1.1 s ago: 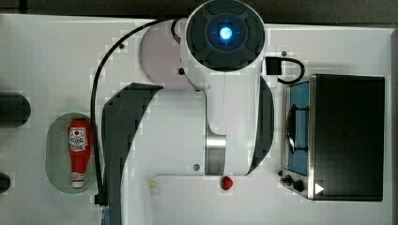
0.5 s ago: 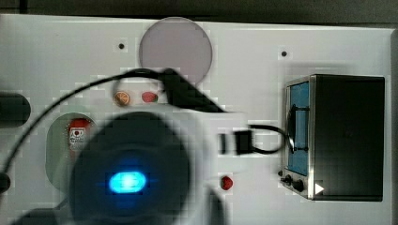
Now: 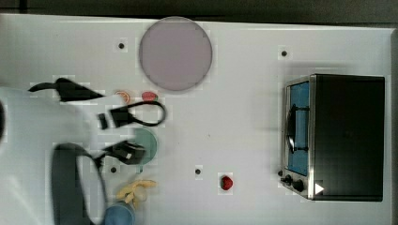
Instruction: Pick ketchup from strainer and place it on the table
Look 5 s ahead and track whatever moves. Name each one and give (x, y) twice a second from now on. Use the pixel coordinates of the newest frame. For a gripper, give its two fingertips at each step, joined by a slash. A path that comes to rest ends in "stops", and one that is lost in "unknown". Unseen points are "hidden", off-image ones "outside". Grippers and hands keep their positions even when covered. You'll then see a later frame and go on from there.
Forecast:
red ketchup bottle: hidden hidden (80, 151) (80, 151) (80, 151) (80, 149) (80, 144) (75, 135) (90, 122) (127, 107) hidden
gripper: (133, 149)/(95, 131) (84, 150)/(46, 143) (71, 155)/(36, 153) (88, 153)/(56, 153) (91, 159)/(62, 158) (92, 152)/(69, 152) (88, 148)/(70, 147) (81, 149)/(60, 146) (82, 131)/(58, 127) (162, 105)/(139, 100) (243, 108)/(222, 99)

